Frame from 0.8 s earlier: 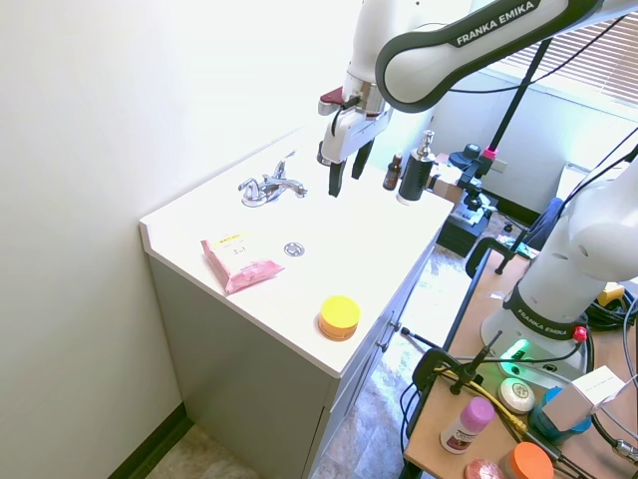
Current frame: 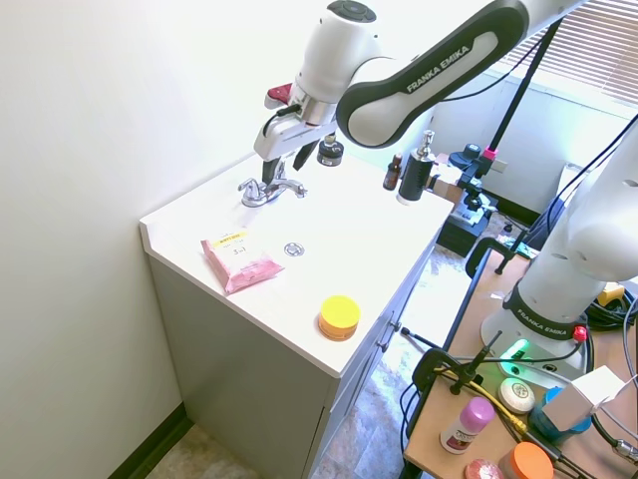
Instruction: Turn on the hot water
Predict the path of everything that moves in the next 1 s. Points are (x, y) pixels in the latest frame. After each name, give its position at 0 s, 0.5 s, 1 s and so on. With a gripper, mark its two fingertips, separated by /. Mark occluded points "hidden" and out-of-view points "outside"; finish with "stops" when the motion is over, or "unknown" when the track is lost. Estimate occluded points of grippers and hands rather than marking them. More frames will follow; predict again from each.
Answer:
robot gripper: (267, 184)/(296, 169) (243, 177)/(273, 161) (243, 187)/(272, 170)

